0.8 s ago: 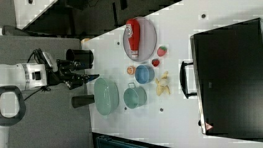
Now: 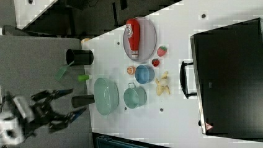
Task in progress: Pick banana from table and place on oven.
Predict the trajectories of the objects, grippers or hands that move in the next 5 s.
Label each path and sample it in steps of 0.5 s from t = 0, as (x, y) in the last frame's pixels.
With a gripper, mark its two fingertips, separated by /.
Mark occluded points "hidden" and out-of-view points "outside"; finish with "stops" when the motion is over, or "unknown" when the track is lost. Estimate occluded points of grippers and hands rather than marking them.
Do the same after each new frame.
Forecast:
yellow plush peeled banana: (163, 85) (163, 85) (163, 85) (165, 83) (167, 82) (150, 84) (117, 87) (94, 90) (146, 86) (193, 84) (221, 86)
black two-finger robot gripper: (73, 90)/(86, 109) (109, 85)/(121, 100) (143, 79)/(153, 92) (151, 81)/(159, 90) (159, 82)/(165, 88) (146, 85)/(151, 91) (114, 89)/(120, 96) (92, 92)/(99, 101) (142, 89)/(148, 96) (185, 87)/(193, 96) (201, 90)/(216, 112)

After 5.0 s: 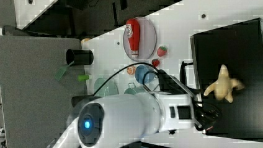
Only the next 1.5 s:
yellow plush peeled banana: (224, 86) (229, 78) (235, 69) (238, 65)
black two-finger robot gripper: (202, 91)/(218, 113) (157, 89)/(172, 109) (112, 87)/(126, 105) (87, 86)/(100, 103)

